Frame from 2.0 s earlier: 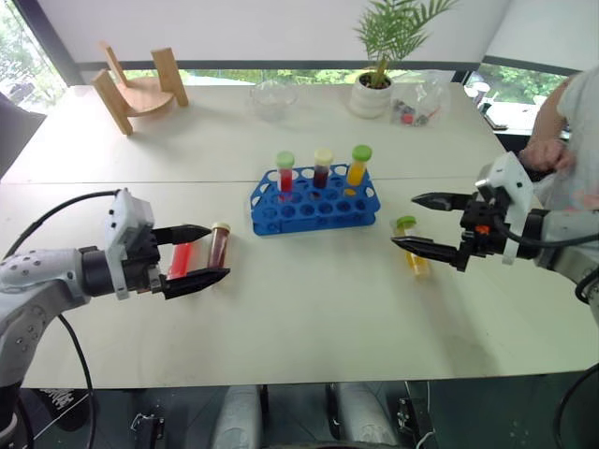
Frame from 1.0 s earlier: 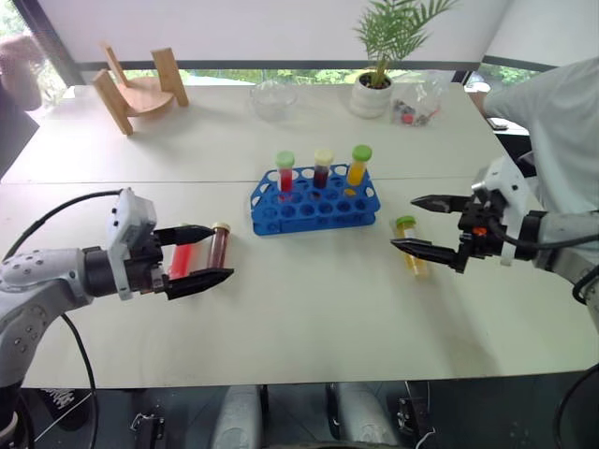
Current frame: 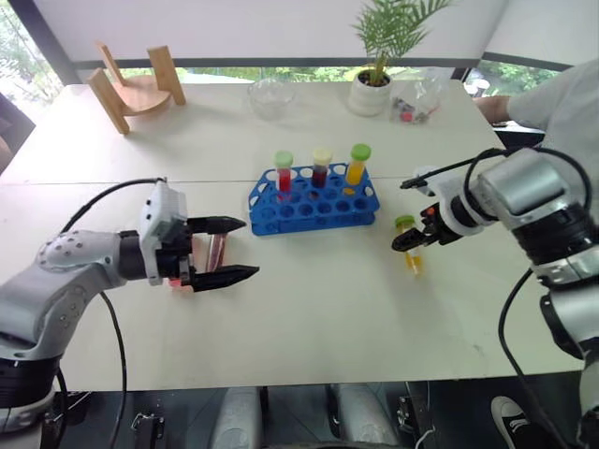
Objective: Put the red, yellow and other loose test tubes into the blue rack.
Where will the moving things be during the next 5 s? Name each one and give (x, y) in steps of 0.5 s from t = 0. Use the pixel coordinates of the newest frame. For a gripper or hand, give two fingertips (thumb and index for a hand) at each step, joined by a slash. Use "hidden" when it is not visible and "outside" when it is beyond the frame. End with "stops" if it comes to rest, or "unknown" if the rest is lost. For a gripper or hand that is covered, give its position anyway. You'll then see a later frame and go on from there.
yellow test tube with green cap: (413, 247) (391, 217) (364, 180) (358, 171) (358, 173) (360, 174) (361, 176) (361, 177) (359, 183) (359, 194) (357, 194)
clear cup of red liquid: hidden hidden (498, 109) (553, 159) hidden hidden hidden hidden hidden hidden hidden
left gripper: (246, 224)/(259, 268) (243, 219)/(258, 263) (239, 210)/(256, 254) (239, 207)/(255, 250) (239, 206)/(255, 249) (239, 205)/(255, 249) (239, 204)/(255, 248) (239, 203)/(256, 247) (239, 204)/(256, 248) (230, 215)/(250, 252) (204, 232)/(232, 252)
right gripper: (421, 227)/(392, 246) (397, 199)/(372, 214) (369, 160)/(349, 171) (370, 156)/(347, 162) (372, 159)/(348, 163) (374, 161)/(349, 164) (375, 163)/(351, 166) (375, 165)/(350, 168) (373, 170)/(347, 178) (377, 178)/(349, 205) (375, 188)/(367, 242)
human hand on the right: outside outside (513, 102)/(501, 95) (541, 143)/(552, 139) outside outside outside outside outside outside outside

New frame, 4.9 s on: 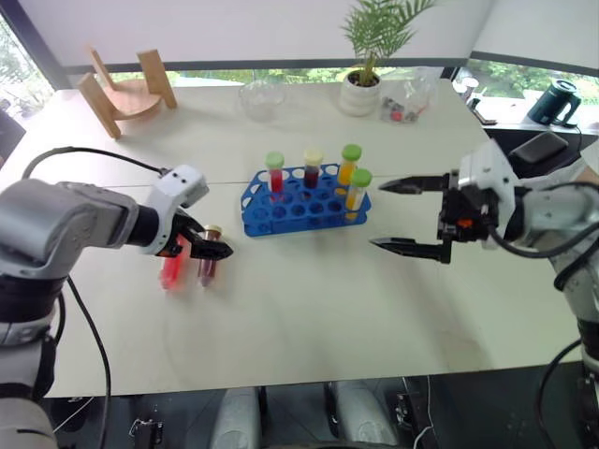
yellow test tube with green cap: (356, 194) (361, 195) (361, 195) (361, 195) (370, 195) stops
dark brown test tube with cream cap: (211, 254) (212, 254) (212, 254) (213, 253) (264, 192) (290, 185) (315, 179) (330, 178) (335, 182) (330, 198) (330, 198)
red test tube with green cap: (174, 257) (178, 256) (178, 256) (178, 256) (186, 253) stops
left gripper: (205, 231)/(233, 252) (202, 238)/(229, 253) (203, 243)/(232, 253) (207, 249)/(222, 254) (265, 191)/(274, 198) (287, 183)/(299, 192) (309, 176)/(324, 186) (322, 176)/(340, 186) (326, 181)/(345, 190) (316, 179)/(343, 204) (293, 165)/(312, 206)
right gripper: (378, 188)/(369, 241) (364, 189)/(358, 244) (363, 198)/(362, 256) (366, 195)/(363, 253) (381, 198)/(367, 251) (381, 201)/(363, 253) stops

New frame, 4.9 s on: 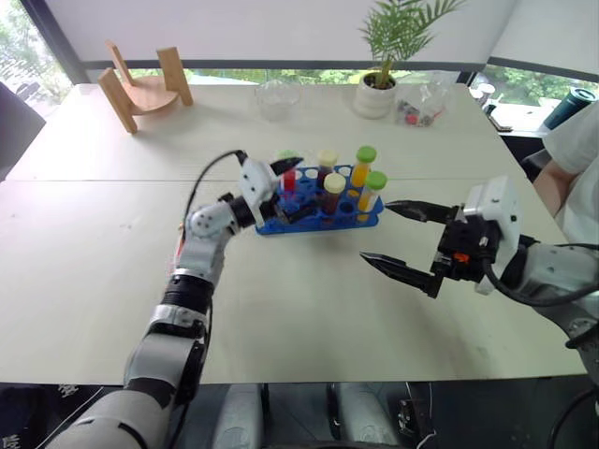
red test tube with green cap: (183, 254) (183, 254) (183, 254) (183, 254) (215, 214) (273, 155) (283, 166) (293, 176) (295, 184) (292, 193) (290, 199)
left gripper: (303, 159)/(321, 202) (252, 191)/(275, 222) (200, 223)/(229, 242) (181, 238)/(204, 247) (214, 196)/(230, 203) (270, 135)/(289, 145) (279, 147)/(299, 156) (288, 159)/(308, 168) (291, 166)/(313, 178) (287, 171)/(314, 189) (285, 173)/(315, 199)
right gripper: (384, 205)/(359, 253) (377, 204)/(356, 253) (371, 204)/(352, 254) (373, 205)/(354, 255) (378, 205)/(358, 254) (379, 202)/(358, 250) (379, 199)/(357, 249) (378, 197)/(355, 247) stops

